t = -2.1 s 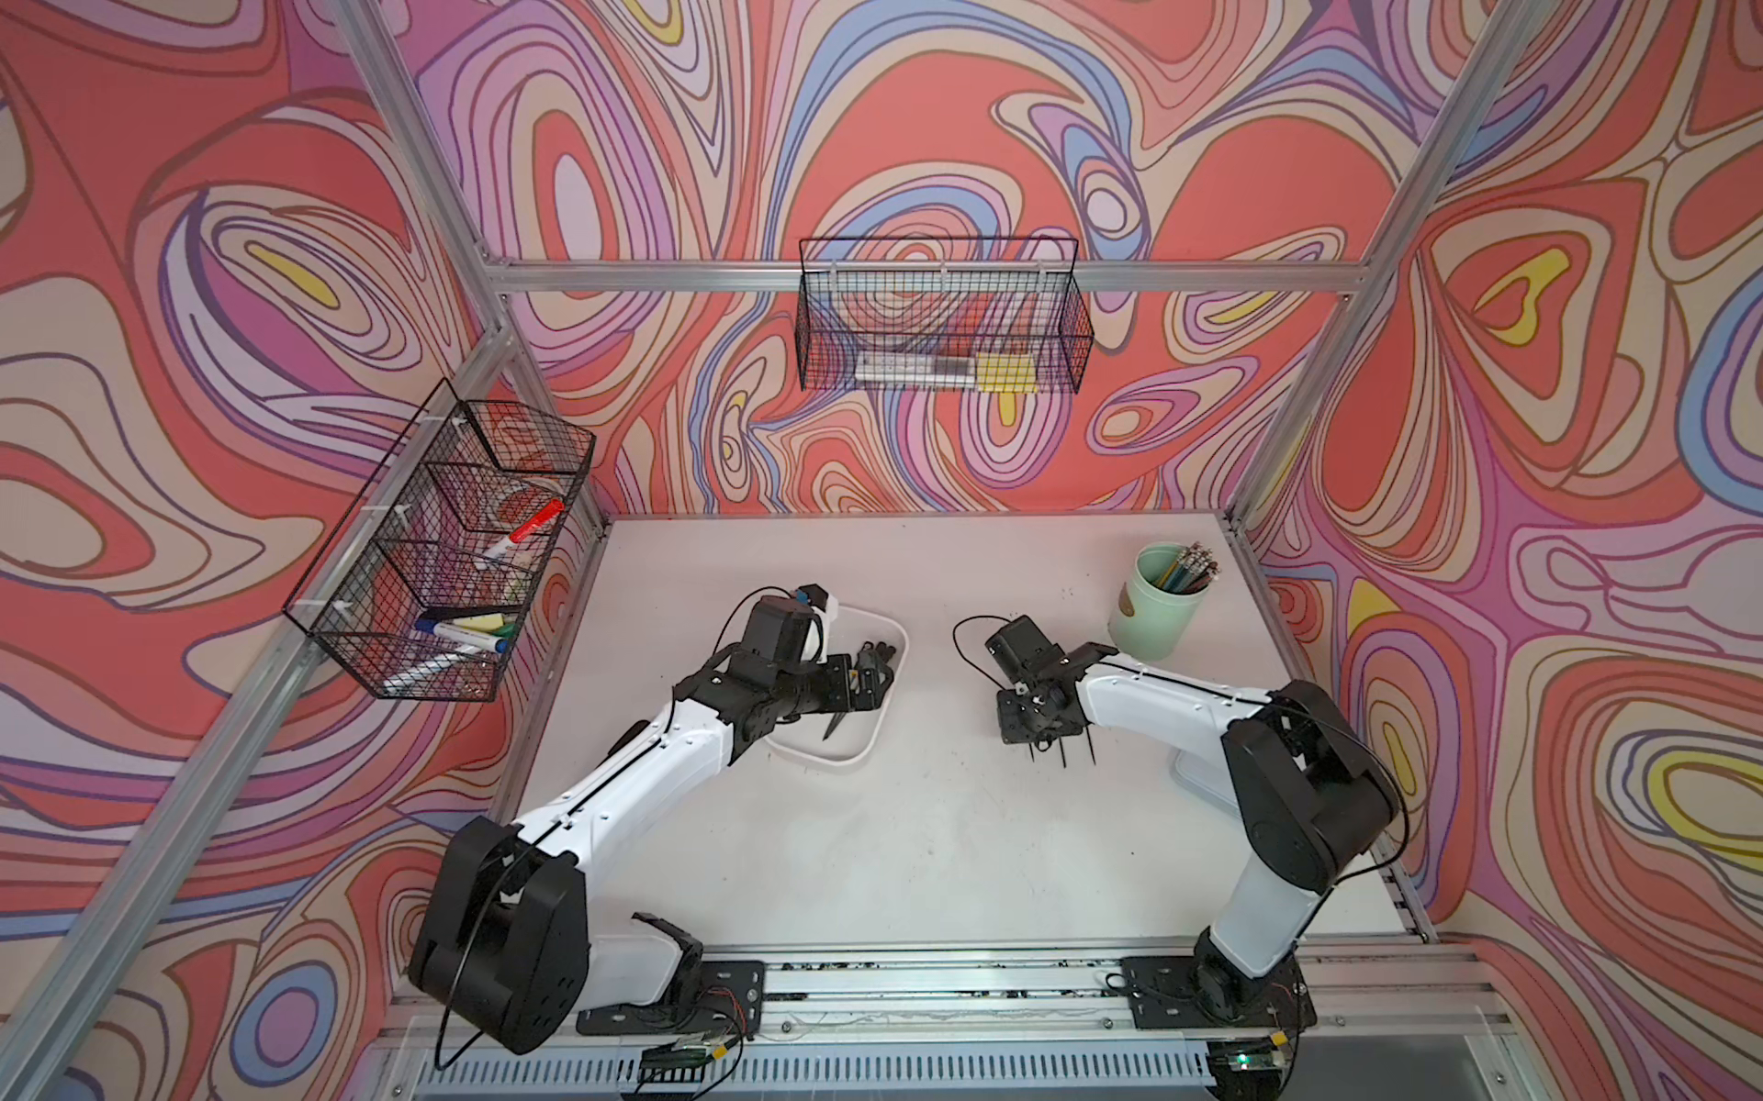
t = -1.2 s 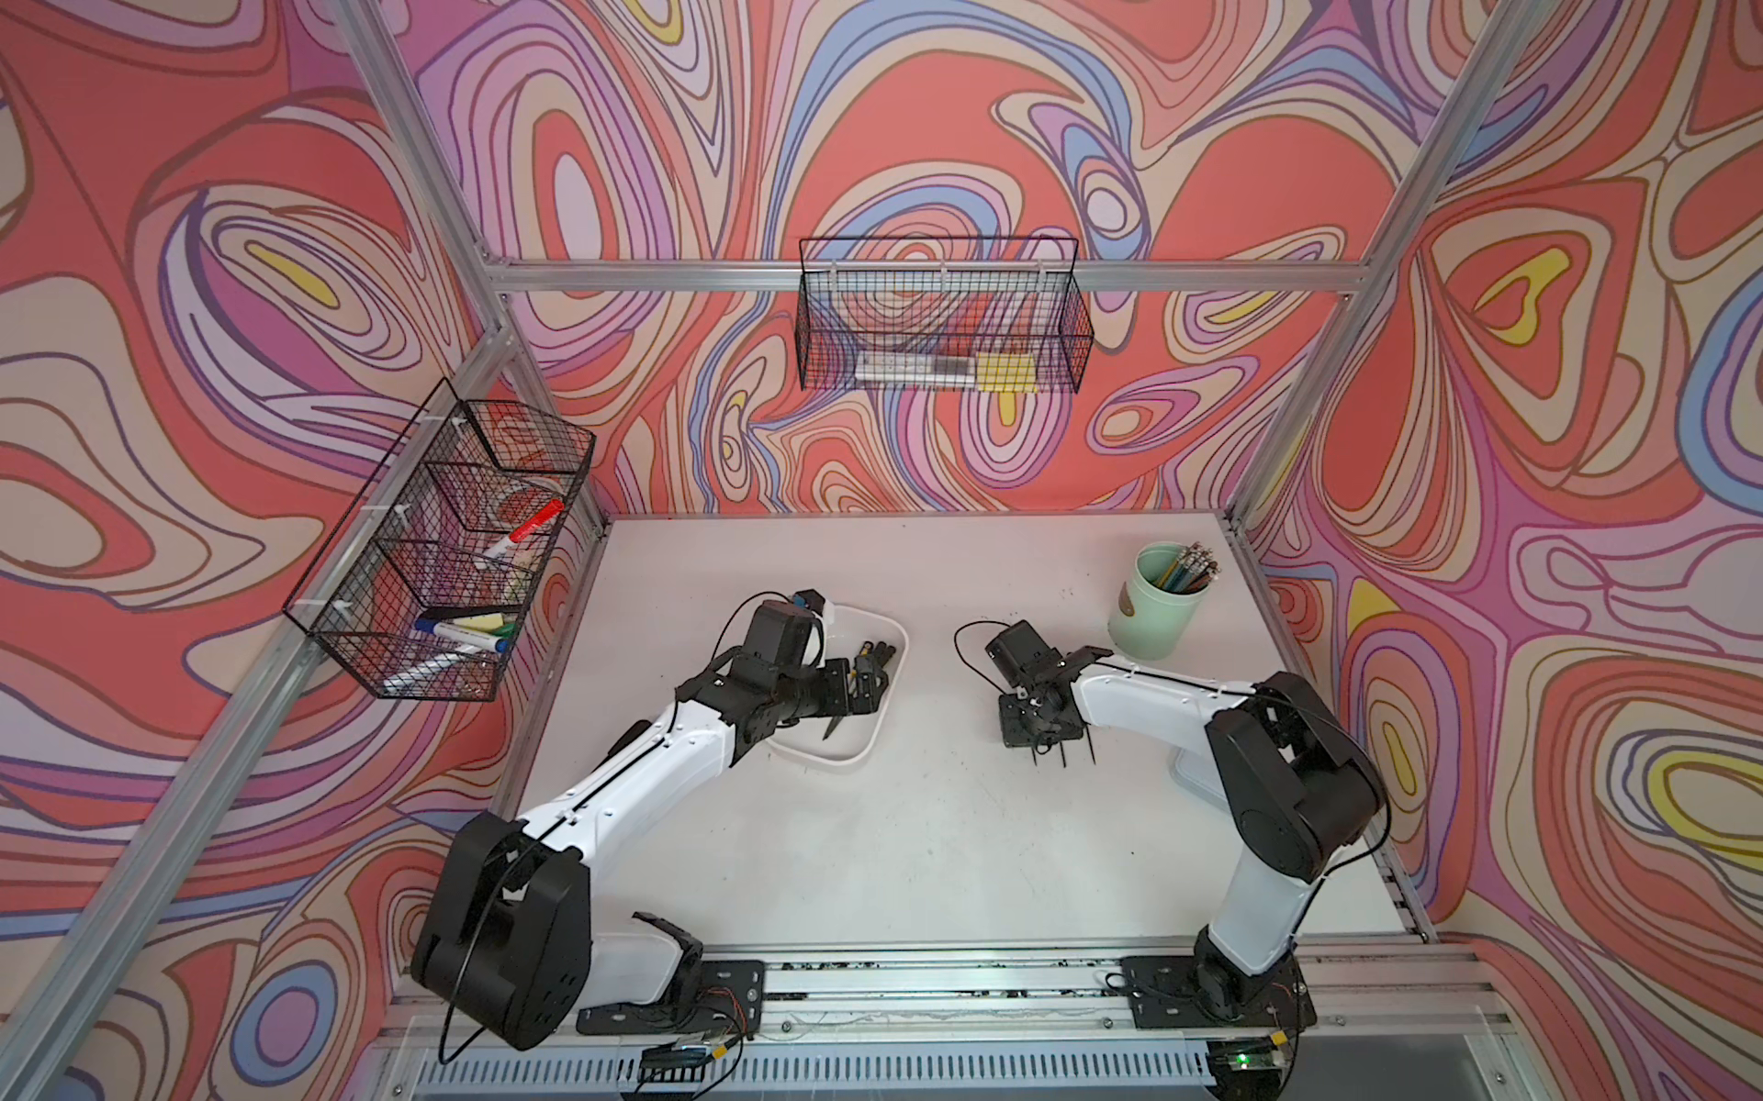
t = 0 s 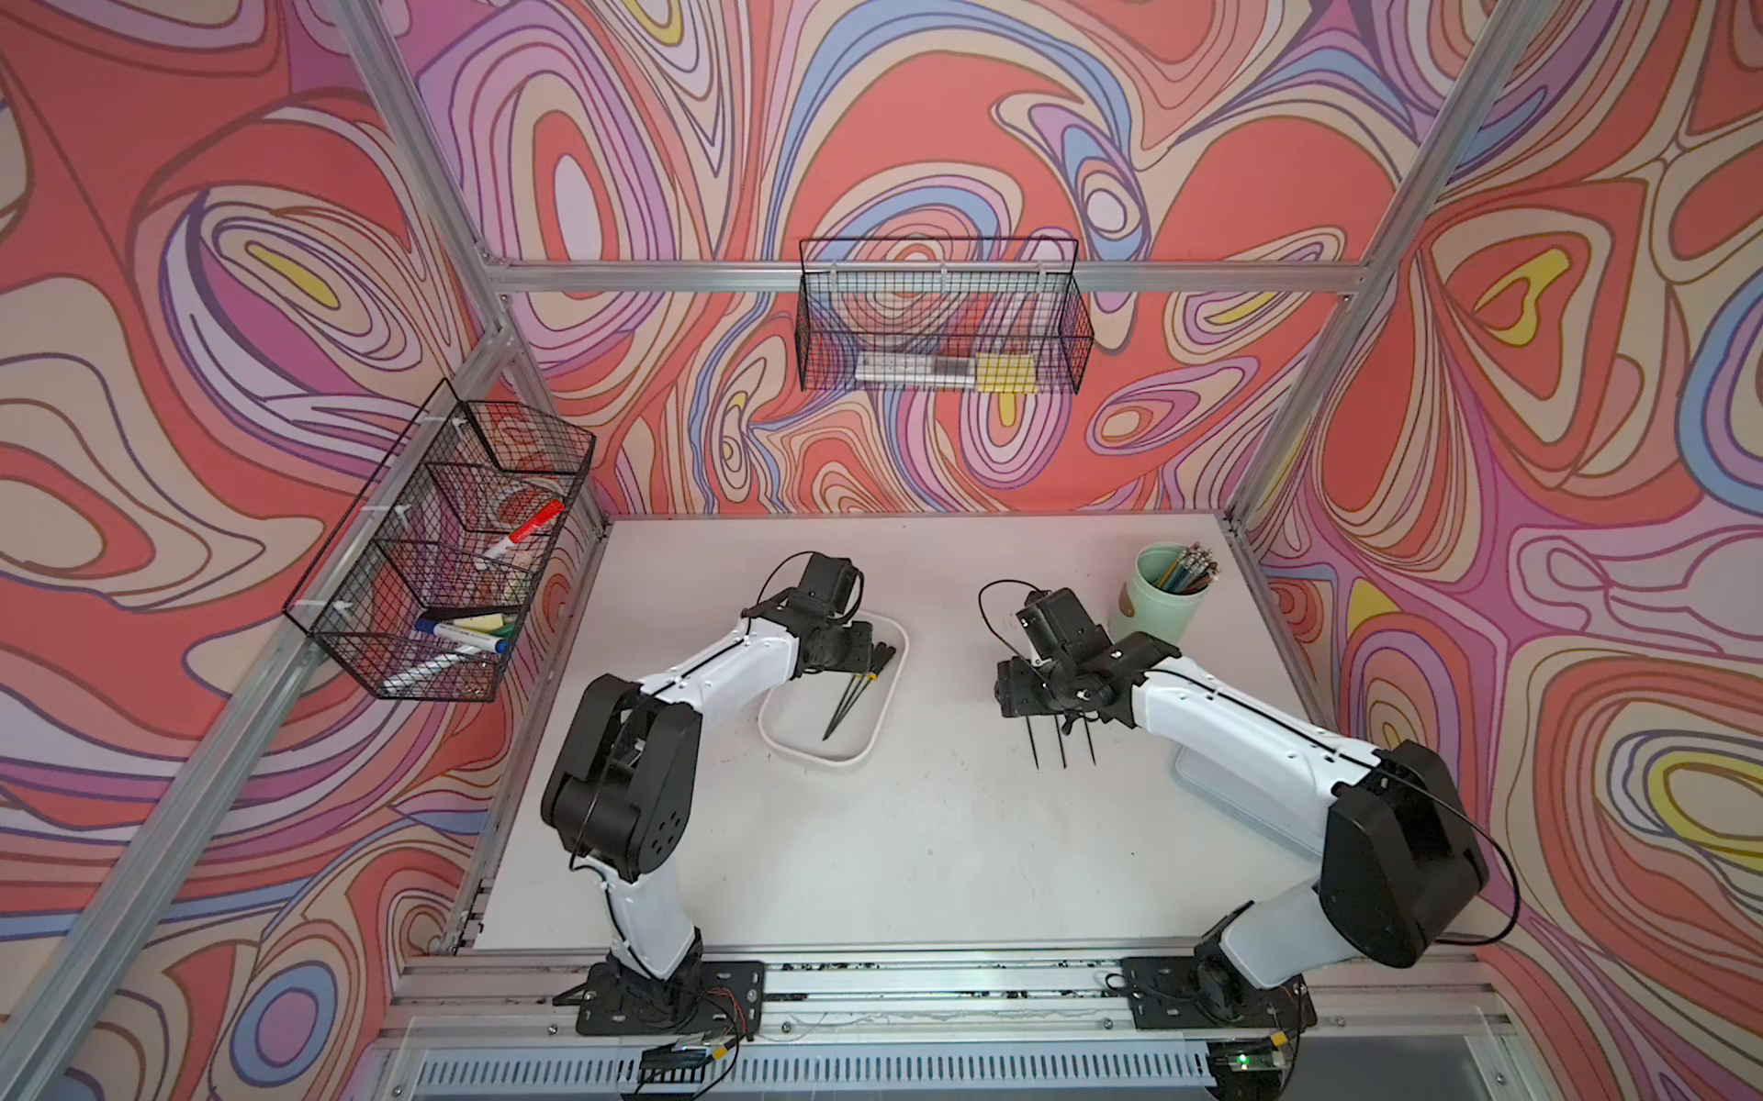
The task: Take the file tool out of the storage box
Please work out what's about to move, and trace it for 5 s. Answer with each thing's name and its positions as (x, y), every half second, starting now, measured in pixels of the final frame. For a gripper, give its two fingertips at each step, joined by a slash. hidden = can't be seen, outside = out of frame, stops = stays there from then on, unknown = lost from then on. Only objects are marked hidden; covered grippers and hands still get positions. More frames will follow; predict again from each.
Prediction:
slim file with black-yellow handle: (851, 691) (851, 691) (851, 691) (851, 690) (848, 678) (849, 666) (864, 674) (873, 673) (877, 671) (901, 673) (958, 684)
robot's left gripper: (837, 648)/(868, 650) (849, 646)/(871, 648) (850, 656)/(868, 659) (851, 659)/(870, 662) (849, 663)/(859, 663) (857, 619)/(867, 617) (861, 640)/(869, 636) (864, 633)/(872, 628) (867, 633)/(874, 628) (868, 633)/(878, 626) (845, 648)/(897, 630)
robot's right gripper: (999, 691)/(1049, 689) (993, 691)/(1061, 688) (993, 698)/(1061, 693) (996, 703)/(1063, 699) (994, 702)/(1057, 698) (934, 704)/(976, 698) (889, 707)/(912, 702) (874, 706)/(891, 702) (878, 700)/(882, 699) (884, 698)/(887, 697) (939, 696)/(943, 696)

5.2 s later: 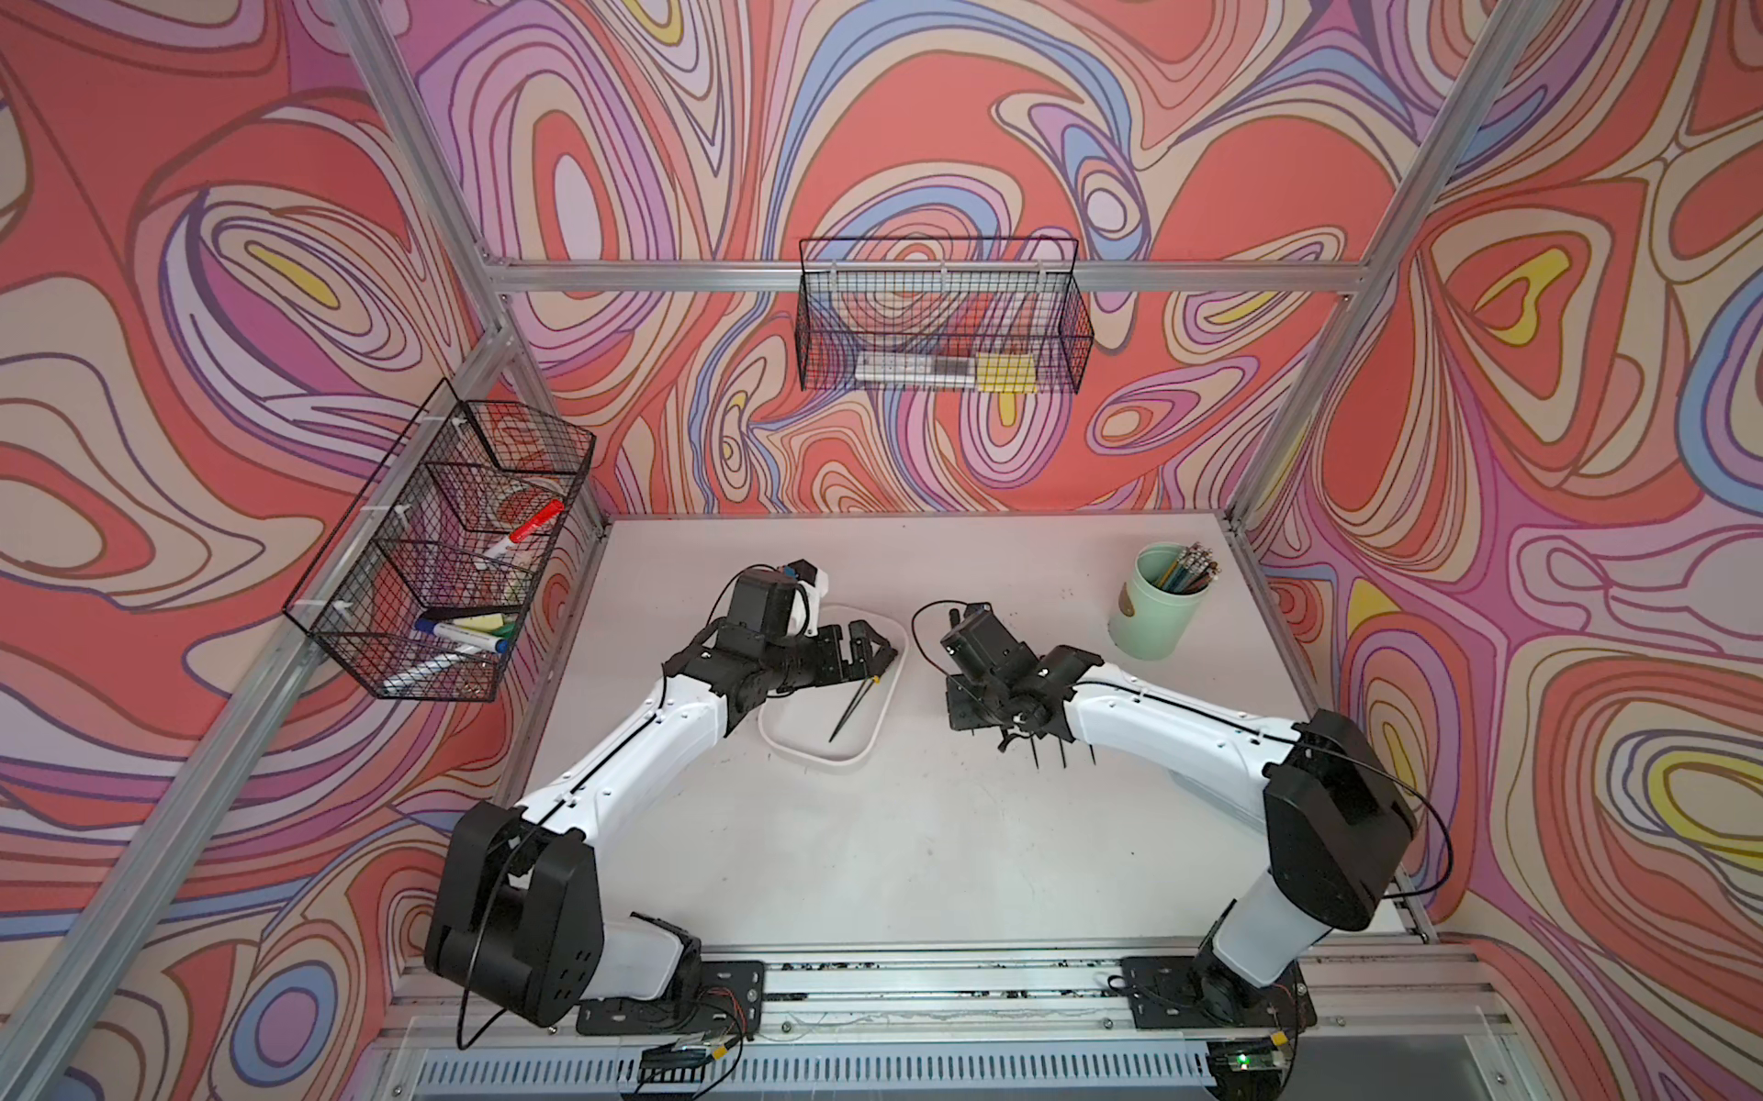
robot's left gripper: (832, 660)/(888, 648) (824, 671)/(882, 664) (822, 673)/(881, 667) (819, 674)/(878, 668) (816, 664)/(875, 660) (834, 650)/(868, 653) (862, 653)/(887, 656) (856, 657)/(873, 660) (852, 659)/(867, 661) (856, 663)/(866, 664) (868, 629)/(878, 627)
robot's right gripper: (967, 699)/(970, 698) (994, 714)/(997, 713) (1001, 736)/(1005, 736) (1002, 737)/(1005, 737) (997, 732)/(1009, 731) (974, 690)/(1014, 687) (956, 692)/(1019, 689) (960, 700)/(1021, 696) (963, 706)/(1023, 701) (960, 711)/(1013, 707) (923, 704)/(955, 703)

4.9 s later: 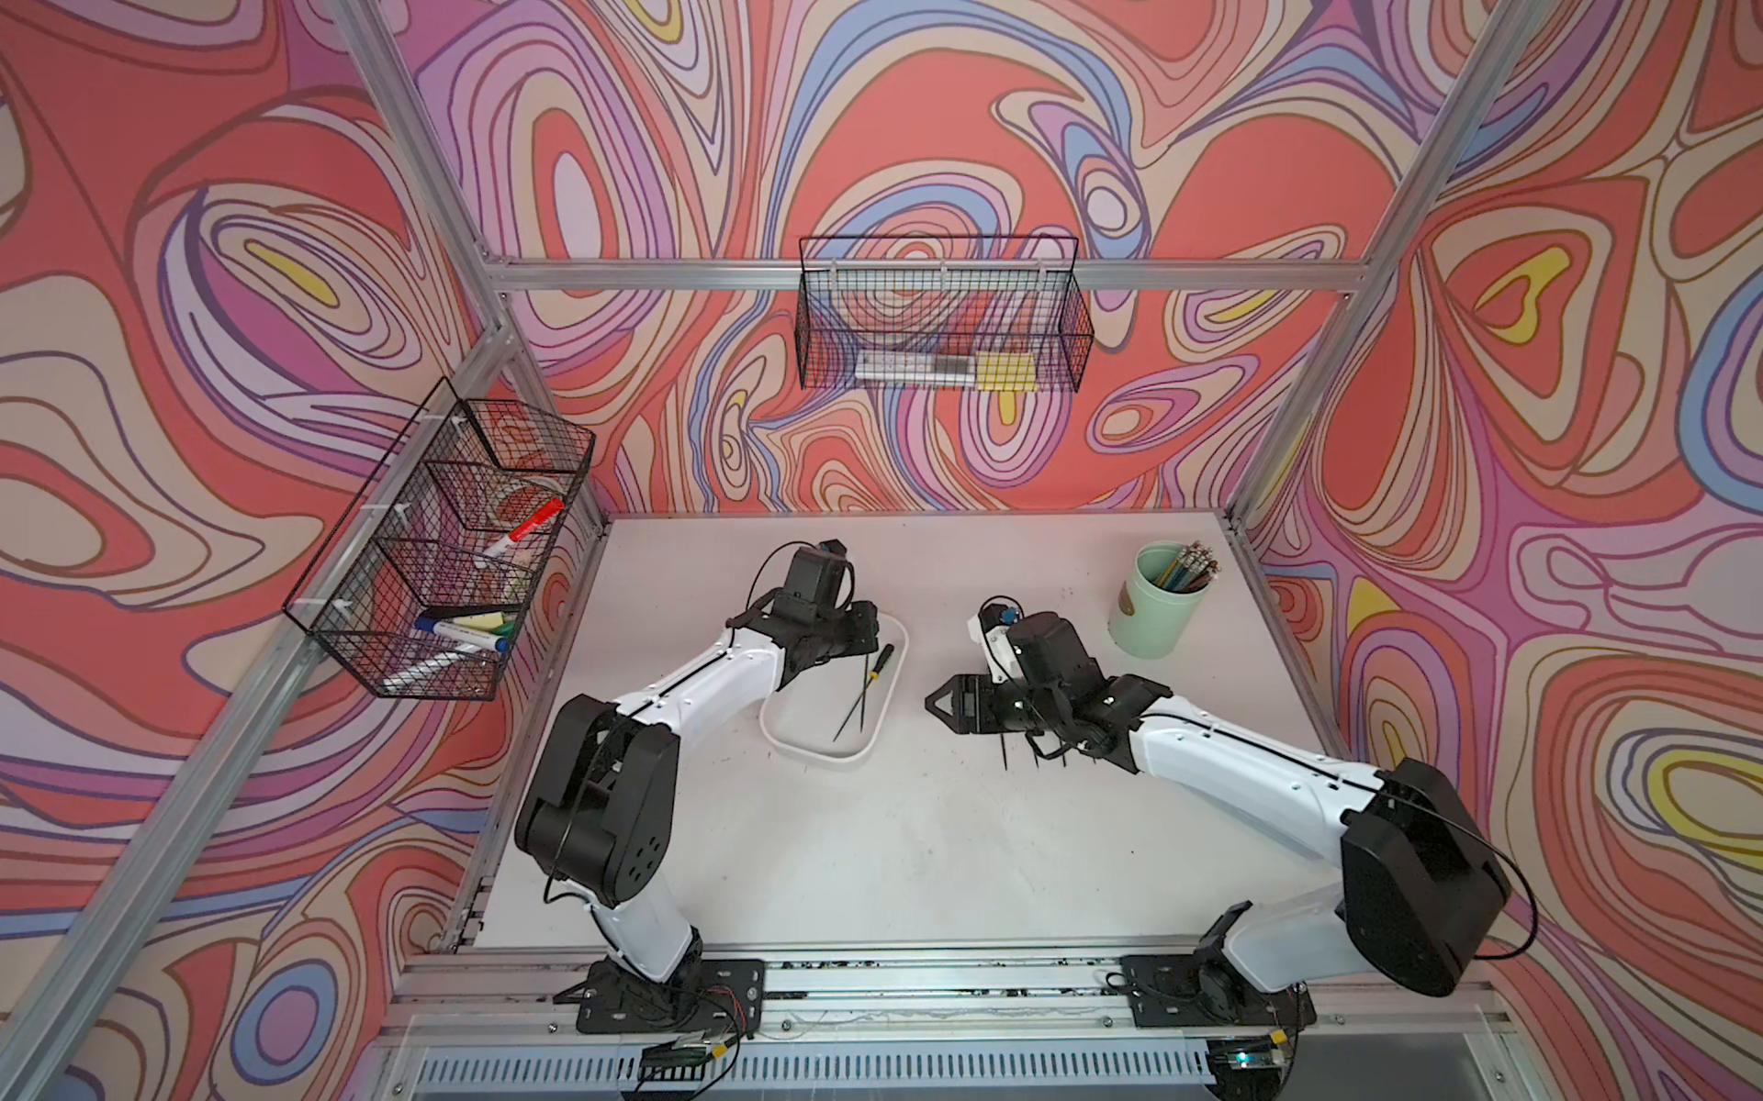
slim file with black-yellow handle: (865, 672) (883, 671) (891, 674) (892, 674) (895, 673) (952, 661) (1034, 657) (1088, 679) (1105, 696) stops
robot's left gripper: (867, 630)/(877, 628) (877, 633)/(886, 629) (884, 638)/(893, 633) (885, 637)/(894, 633) (885, 636)/(896, 631) (863, 644)/(919, 625) (841, 670)/(902, 663) (835, 686)/(896, 684) stops
robot's right gripper: (928, 705)/(963, 704) (902, 710)/(925, 709) (889, 705)/(903, 704) (890, 705)/(895, 705) (893, 704)/(895, 704) (931, 689)/(934, 689) (1053, 691)/(1057, 691) (1095, 708)/(1099, 708) (1111, 723)/(1114, 723) stops

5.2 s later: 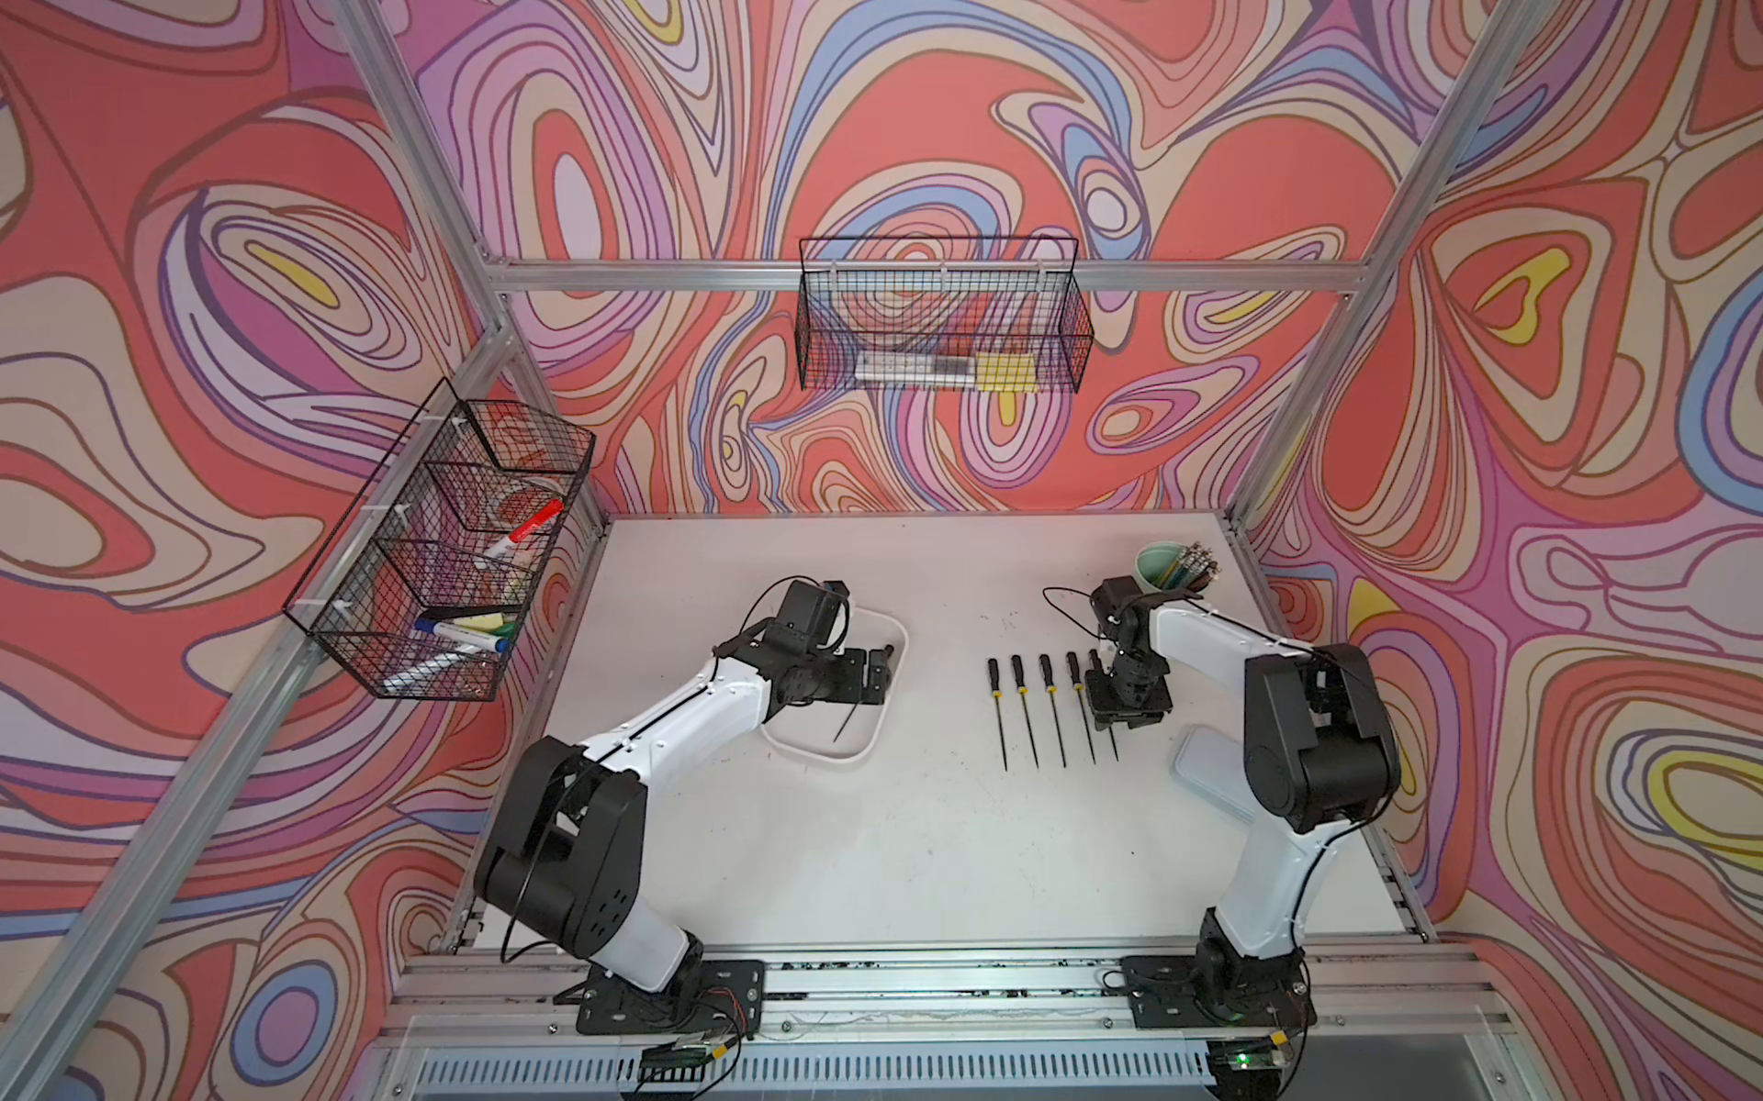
flat file with black-yellow handle: (862, 691) (862, 691) (861, 692) (857, 696) (858, 697) (873, 689) (880, 682) (887, 680) (925, 680) (953, 691) (969, 704)
robot's left gripper: (829, 677)/(889, 679) (846, 654)/(885, 658) (863, 656)/(887, 659) (869, 660)/(879, 661) (859, 662)/(868, 662) (871, 642)/(880, 640) (877, 642)/(885, 639) (875, 639)/(884, 636) (837, 653)/(894, 638) (813, 658)/(876, 650) (812, 664)/(875, 657)
robot's right gripper: (1099, 727)/(1130, 726) (1067, 672)/(1131, 678) (1053, 665)/(1112, 674) (1048, 670)/(1105, 679) (1027, 678)/(1072, 682) (916, 713)/(945, 711) (874, 708)/(888, 706) (884, 705)/(887, 705) (925, 701)/(928, 701) (951, 713)/(954, 713) (967, 726)/(971, 725)

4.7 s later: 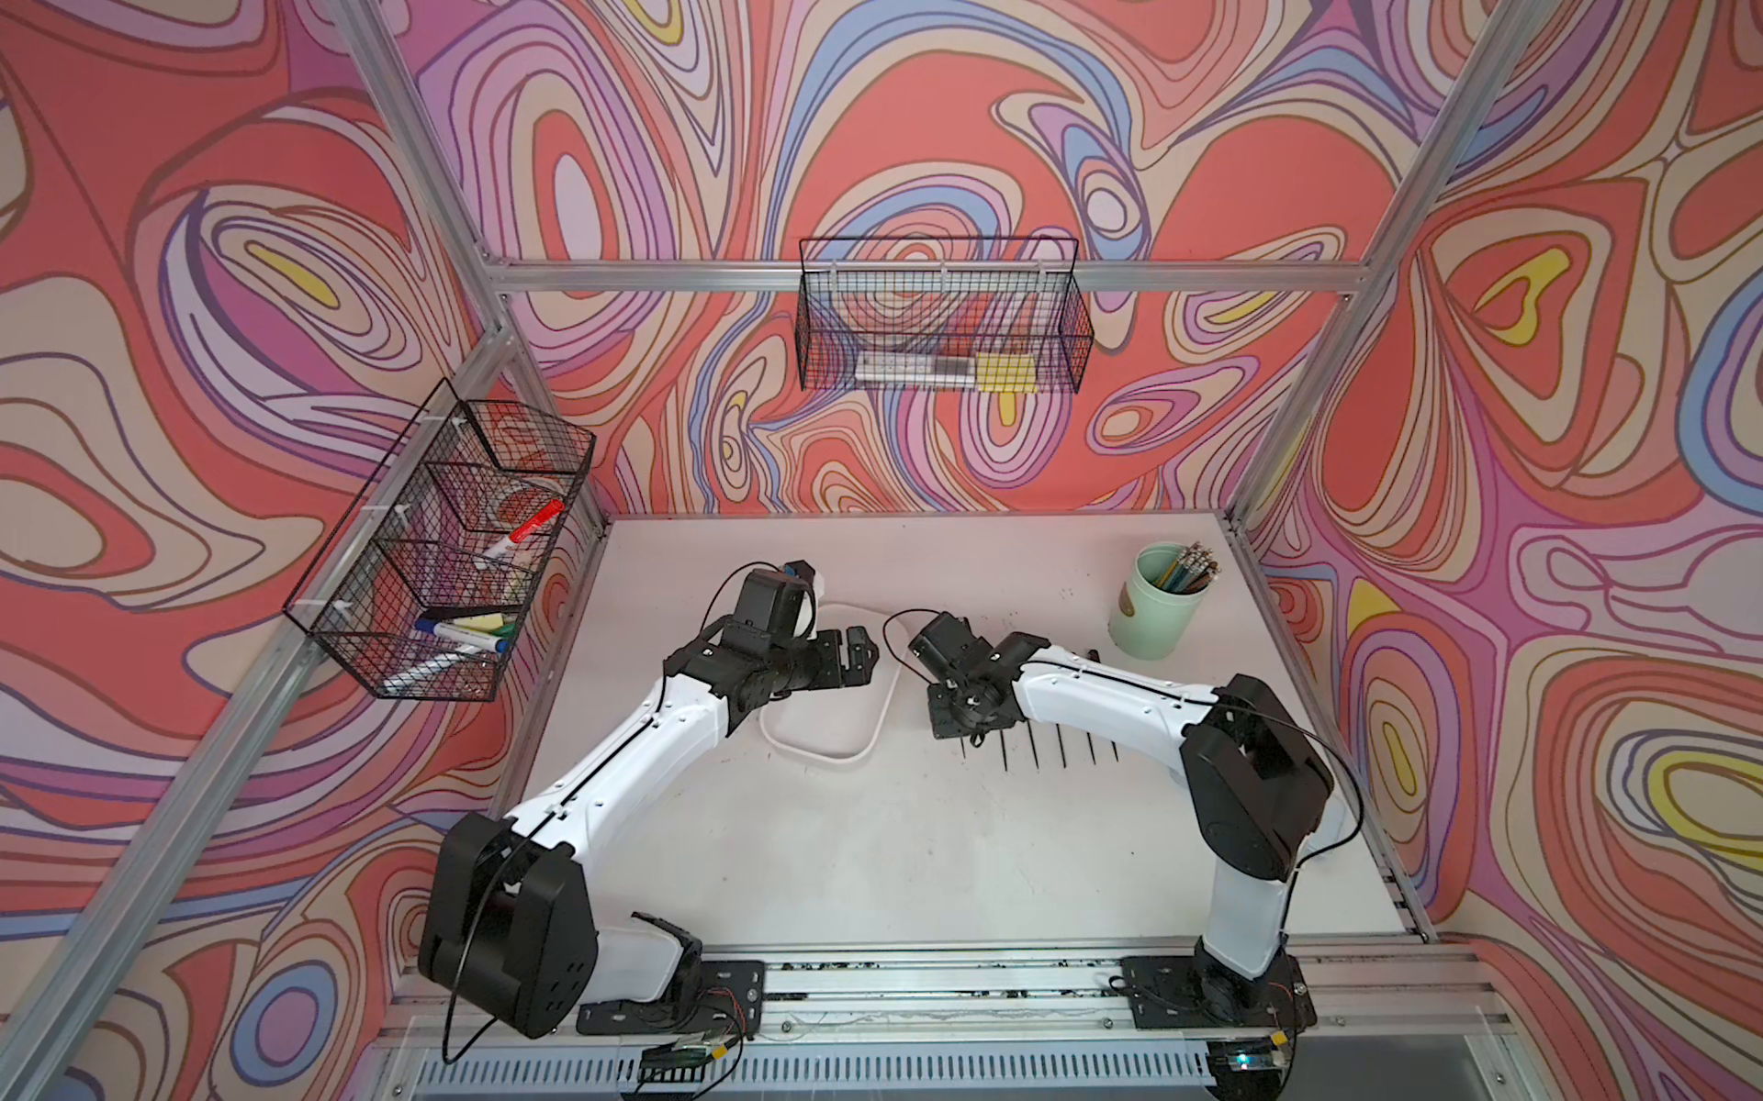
robot's left gripper: (813, 661)/(876, 653) (812, 665)/(875, 658) (814, 670)/(877, 663) (811, 674)/(873, 666) (826, 689)/(873, 688) (857, 664)/(890, 667) (860, 675)/(892, 679) (848, 674)/(880, 677) (828, 649)/(888, 655) (781, 632)/(849, 638) (712, 658)/(783, 653)
robot's right gripper: (956, 717)/(960, 717) (971, 731)/(975, 730) (973, 731)/(977, 731) (969, 727)/(984, 727) (966, 692)/(986, 691) (990, 671)/(1012, 671) (1001, 658)/(1023, 658) (1003, 656)/(1069, 657) (1050, 649)/(1118, 648) (1072, 641)/(1138, 639) (1110, 641)/(1176, 645)

